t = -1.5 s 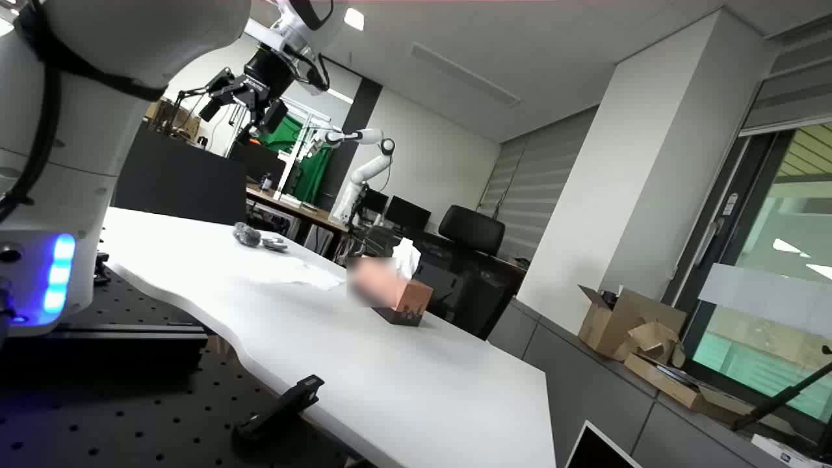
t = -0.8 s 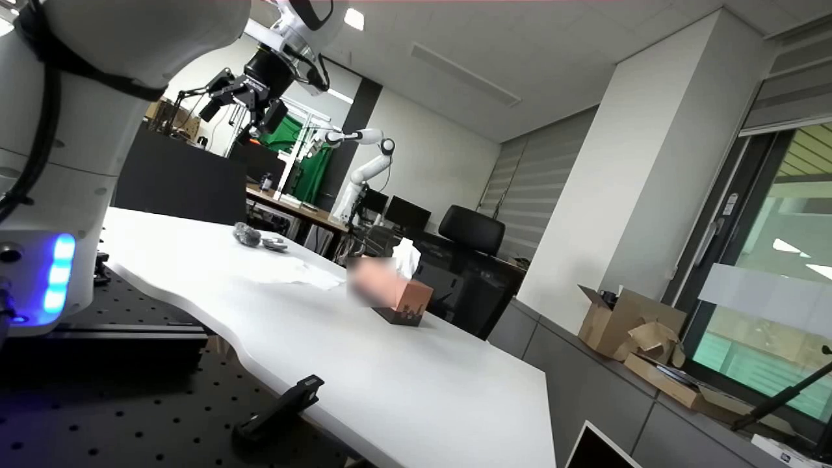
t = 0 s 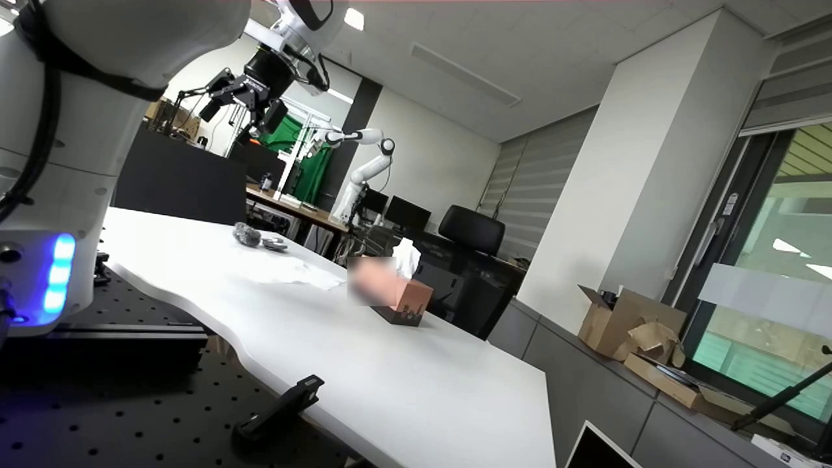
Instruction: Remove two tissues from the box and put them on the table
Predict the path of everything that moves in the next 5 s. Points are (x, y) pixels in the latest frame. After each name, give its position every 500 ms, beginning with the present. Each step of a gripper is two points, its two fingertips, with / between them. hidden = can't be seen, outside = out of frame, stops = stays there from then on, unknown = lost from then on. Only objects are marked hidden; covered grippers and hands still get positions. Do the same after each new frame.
gripper: (241, 142)/(208, 120) (275, 158)/(238, 141) (338, 192)/(300, 184) (370, 206)/(334, 200) (369, 204)/(333, 199) (370, 204)/(333, 199) (391, 216)/(355, 211) (421, 235)/(388, 232) (447, 244)/(419, 241) (434, 244)/(409, 235) (420, 251)/(397, 242)

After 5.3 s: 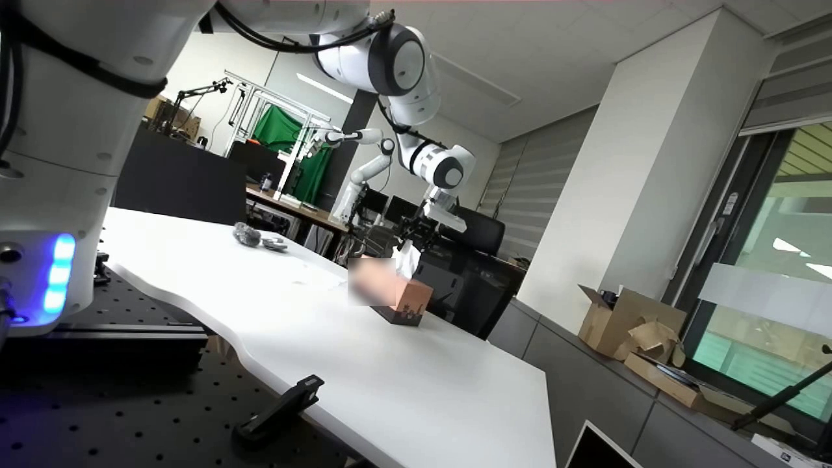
white tissue: (406, 257) (405, 254) (404, 251) (400, 229) (372, 207) (302, 207) (261, 216) (279, 242) (291, 261) (292, 269) (294, 276)
gripper: (415, 256)/(399, 250) (411, 249)/(407, 248) (406, 232)/(406, 232) (403, 196)/(403, 196) (371, 173)/(370, 173) (304, 170)/(304, 170) (287, 181)/(287, 181) (307, 218)/(307, 218) (323, 236)/(313, 234) (357, 236)/(331, 235) (391, 219)/(362, 220)

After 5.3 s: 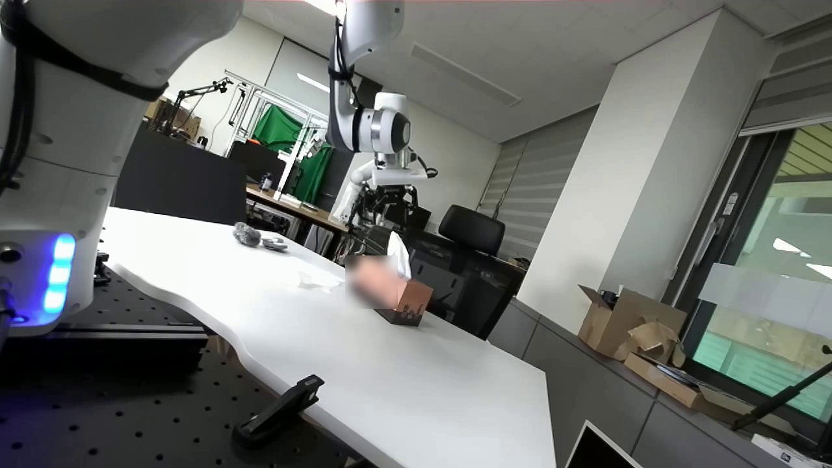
white tissue: (399, 256) (399, 256) (399, 256) (399, 256) (399, 256) (399, 256) (401, 253) (403, 249) (404, 246) (371, 223) (337, 200)
gripper: (406, 220)/(377, 222) (413, 228)/(386, 229) (427, 237)/(402, 235) (423, 249)/(401, 240) (420, 252)/(399, 241) (411, 254)/(398, 245) (400, 248)/(398, 246) (402, 245)/(402, 245) (406, 210)/(406, 210) (373, 185)/(373, 185) (345, 165)/(345, 165)

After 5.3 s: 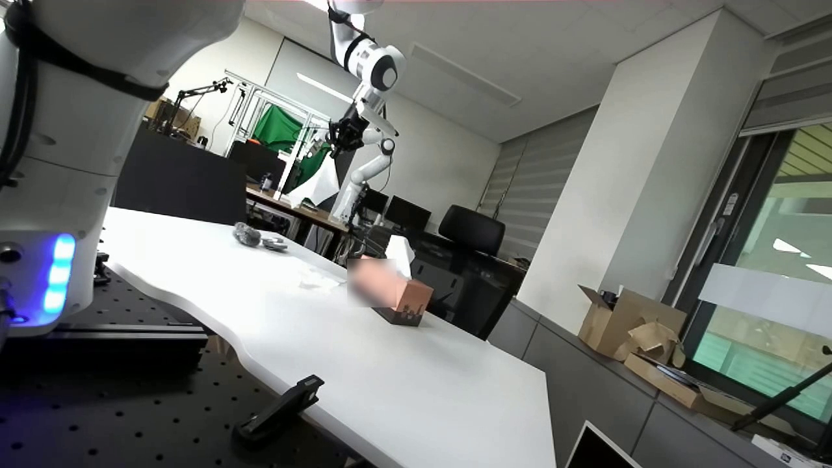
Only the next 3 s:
white tissue: (315, 185) (311, 187) (308, 189) (274, 185) (267, 212) (265, 244) (280, 256)
gripper: (333, 158)/(333, 158) (334, 161)/(333, 160) (321, 160)/(321, 160) (286, 154)/(286, 154) (289, 183)/(289, 183) (289, 211)/(289, 211) (307, 228)/(307, 228)

